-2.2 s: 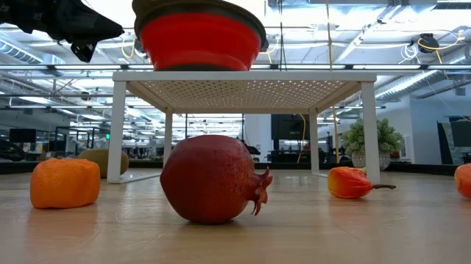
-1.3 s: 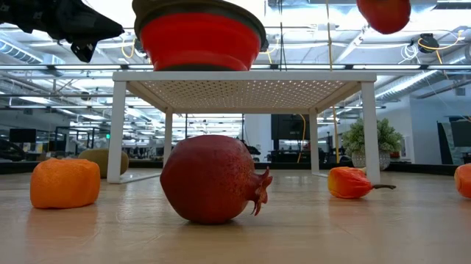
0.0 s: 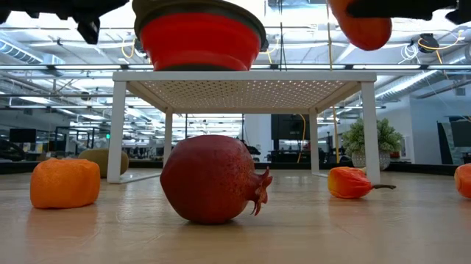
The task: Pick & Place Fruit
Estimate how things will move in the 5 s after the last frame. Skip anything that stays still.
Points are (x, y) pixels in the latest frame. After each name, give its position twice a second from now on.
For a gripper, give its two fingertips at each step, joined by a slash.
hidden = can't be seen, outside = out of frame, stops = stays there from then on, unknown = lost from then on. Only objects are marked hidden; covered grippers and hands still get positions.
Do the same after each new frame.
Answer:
red-orange mango: (359, 15) (382, 4) (393, 0) (407, 0) (412, 0) (406, 0) (403, 0) (404, 0) (404, 0) (402, 0) (399, 0)
robot's right gripper: (344, 13)/(340, 3) outside outside outside outside outside outside outside outside outside outside

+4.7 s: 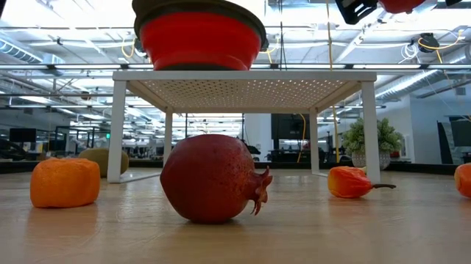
red-orange mango: (401, 0) (397, 0) (390, 0) (373, 0) (354, 0) hidden hidden hidden hidden (223, 1) hidden
robot's left gripper: outside outside outside outside outside outside outside outside outside outside (194, 5)/outside
robot's right gripper: outside outside outside outside outside outside (429, 10)/(428, 10) outside outside outside outside

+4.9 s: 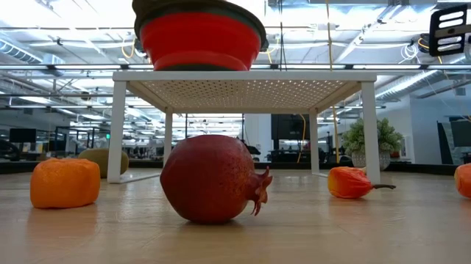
robot's left gripper: (198, 1)/outside (186, 14)/outside (186, 18)/(201, 3) (184, 30)/(201, 18) (183, 45)/(201, 34) (184, 47)/(202, 36) (183, 52)/(203, 40) (181, 55)/(206, 39) (186, 55)/(209, 38) (192, 48)/(214, 29) (174, 28)/(189, 12)

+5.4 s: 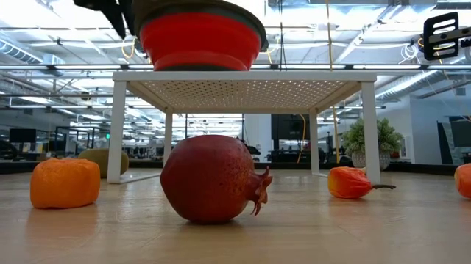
robot's left gripper: (126, 39)/(135, 36) (117, 63)/(118, 63) (113, 105)/(113, 105) (107, 131)/(107, 131) (97, 144)/(97, 144) (101, 145)/(106, 144) (89, 144)/(116, 145) (89, 149)/(117, 151) (88, 163)/(115, 167) (89, 168)/(111, 171) (93, 168)/(108, 170)

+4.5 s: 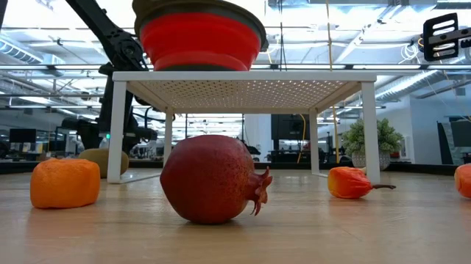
small dark red plum: hidden hidden hidden (96, 136) (99, 106) (99, 74) (125, 37) hidden hidden hidden hidden
robot's left gripper: (89, 168)/(111, 171) (93, 168)/(108, 170) (86, 165)/(101, 168) (92, 142)/(107, 143) (99, 114)/(113, 111) (99, 84)/(112, 76) (133, 45)/(141, 32) (149, 7)/outside outside outside outside
robot's right gripper: outside outside outside (436, 35)/(436, 35) (388, 52)/(388, 52) (393, 49)/(393, 49) (418, 47)/(418, 47) (405, 30)/(405, 30) (387, 40)/(387, 40) (379, 47)/(379, 47) (380, 46)/(380, 46)

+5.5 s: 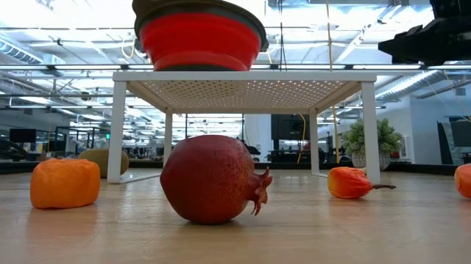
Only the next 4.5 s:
robot's right gripper: (380, 45)/(380, 45) (380, 45)/(380, 45) (380, 45)/(380, 45) (380, 45)/(380, 45) (380, 45)/(380, 45) (380, 45)/(380, 45) (375, 61)/(375, 61) stops

